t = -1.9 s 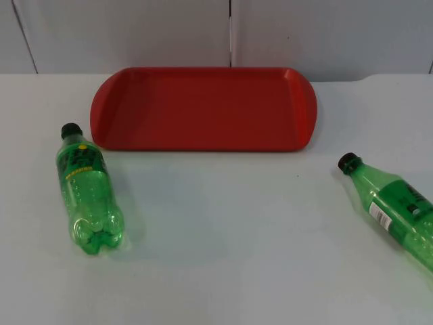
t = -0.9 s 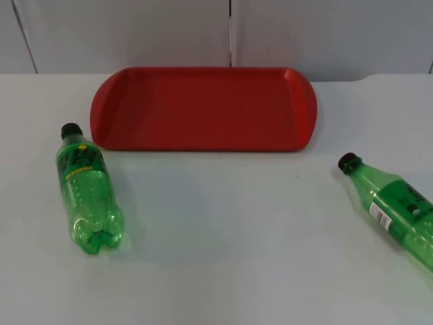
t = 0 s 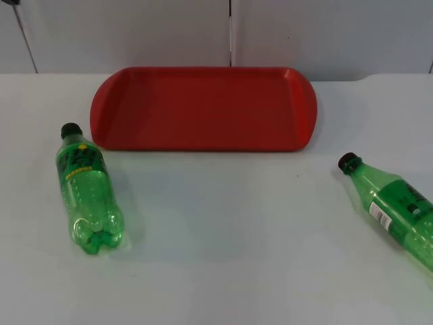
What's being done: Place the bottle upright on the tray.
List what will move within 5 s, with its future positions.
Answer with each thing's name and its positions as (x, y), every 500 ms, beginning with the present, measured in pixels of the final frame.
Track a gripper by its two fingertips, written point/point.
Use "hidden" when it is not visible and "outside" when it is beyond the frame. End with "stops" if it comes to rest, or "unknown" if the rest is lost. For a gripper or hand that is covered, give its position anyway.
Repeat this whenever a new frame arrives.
green plastic bottle: (88, 192) (88, 192) (88, 192) (88, 192) (88, 192) (88, 192) (83, 192) (83, 178) (72, 79) hidden hidden
robot's left gripper: outside outside/(63, 35) (18, 90)/(81, 67) (36, 134)/(99, 115) (46, 162)/(107, 146) (54, 185)/(112, 169) (68, 186)/(99, 178) (70, 182)/(101, 174) (62, 81)/(94, 73) outside outside

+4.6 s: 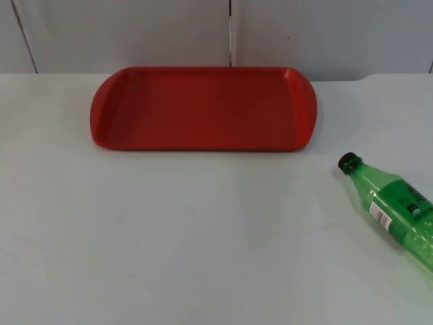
green plastic bottle: hidden hidden hidden (147, 0) (151, 17) (152, 42) (152, 55) (151, 57) (151, 58) stops
robot's left gripper: outside outside outside outside outside (147, 8)/(171, 14) (150, 29)/(173, 37) (146, 27)/(176, 37) (146, 27)/(178, 37) (147, 27)/(189, 42) (132, 45)/(173, 57)

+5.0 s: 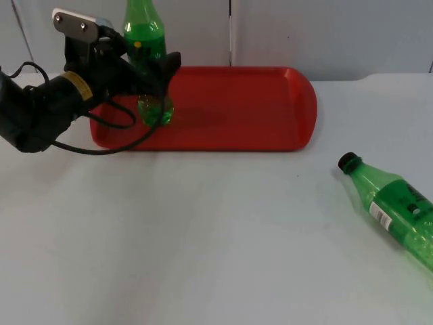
robot's left gripper: (132, 45)/(173, 57) (115, 54)/(158, 68) outside/(117, 10) outside outside outside outside stops

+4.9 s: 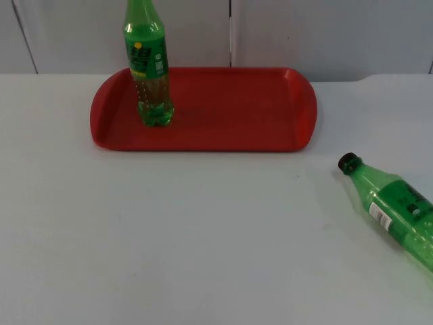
robot's right gripper: outside outside outside outside outside outside outside (419, 147)/outside (381, 197)/outside (359, 206)/(411, 188) (363, 217)/(410, 200)

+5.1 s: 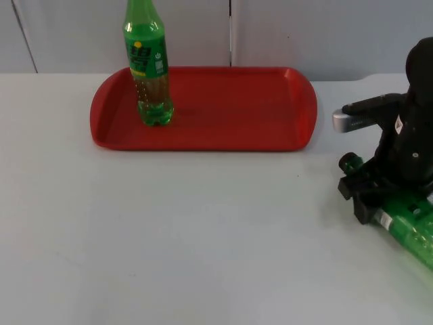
green plastic bottle: (403, 215) (411, 212) (413, 204) (410, 202) (405, 209) (403, 209) (402, 209) (409, 200) (362, 51) (309, 0) (281, 4)
robot's right gripper: (366, 217)/(408, 202) (376, 216)/(408, 204) (383, 204)/(414, 191) (376, 201)/(407, 188) (372, 210)/(403, 197) (359, 212)/(409, 191) (366, 211)/(396, 199) (369, 195)/(399, 183) outside outside outside

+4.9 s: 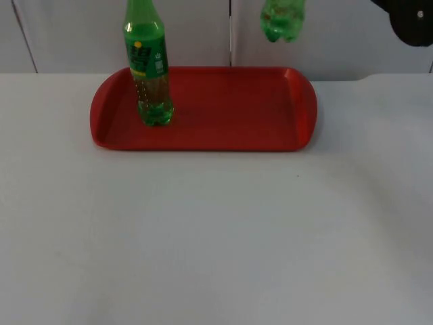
green plastic bottle: (285, 0) (265, 21) (257, 35) (257, 44) (256, 53) (255, 57) stops
robot's right gripper: outside outside (238, 9)/(263, 6) (238, 20)/(262, 17) (238, 22)/(263, 19) (233, 27)/(267, 22) (230, 34)/(271, 28) (242, 31)/(286, 25) (248, 56)/(295, 44) (284, 72)/(337, 56) (331, 79)/(391, 62)

